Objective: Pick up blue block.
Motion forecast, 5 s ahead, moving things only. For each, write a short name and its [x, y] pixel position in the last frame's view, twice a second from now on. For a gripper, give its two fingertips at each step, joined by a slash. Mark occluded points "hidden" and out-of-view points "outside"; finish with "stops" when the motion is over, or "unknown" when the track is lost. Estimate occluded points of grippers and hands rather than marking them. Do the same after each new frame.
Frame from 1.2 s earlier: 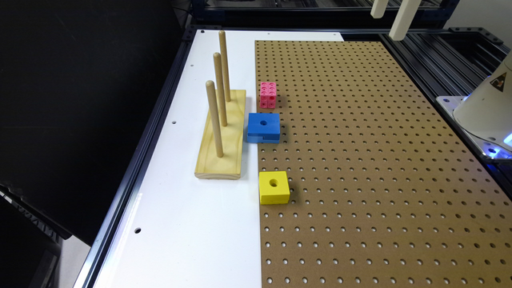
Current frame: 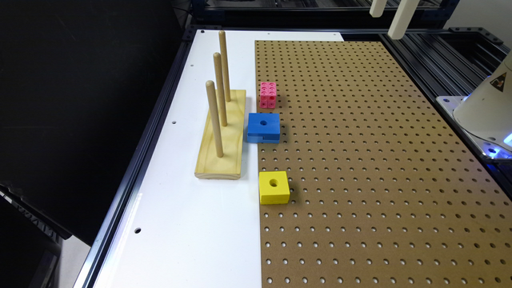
robot gripper: [394, 38]/[375, 16] [390, 36]/[372, 15] [377, 39]/[361, 17] [358, 39]/[344, 17] [344, 39]/[332, 16] [332, 39]/[321, 16] [322, 44]/[312, 21] [308, 64]/[301, 39] [304, 67]/[297, 42] [299, 77]/[293, 52] [291, 96]/[286, 70]

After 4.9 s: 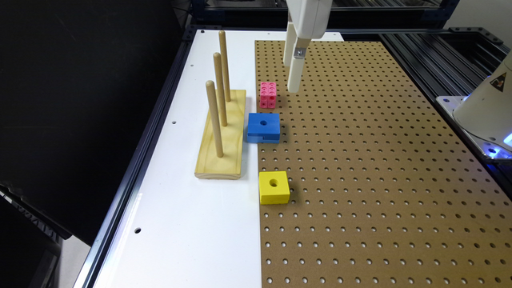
blue square block with hole: [263, 128] [263, 128] [263, 128] [263, 128] [263, 128] [263, 128] [263, 128] [264, 128] [265, 125] [265, 112] [268, 92]
robot gripper: [293, 91]/[287, 65] [285, 112]/[280, 85] [277, 114]/[273, 86] [273, 130]/[270, 102] [269, 131]/[266, 103] [267, 132]/[265, 104] [264, 138]/[262, 110] [264, 145]/[263, 120] [262, 142]/[262, 120] [263, 130]/[262, 107] [266, 110]/[264, 89]

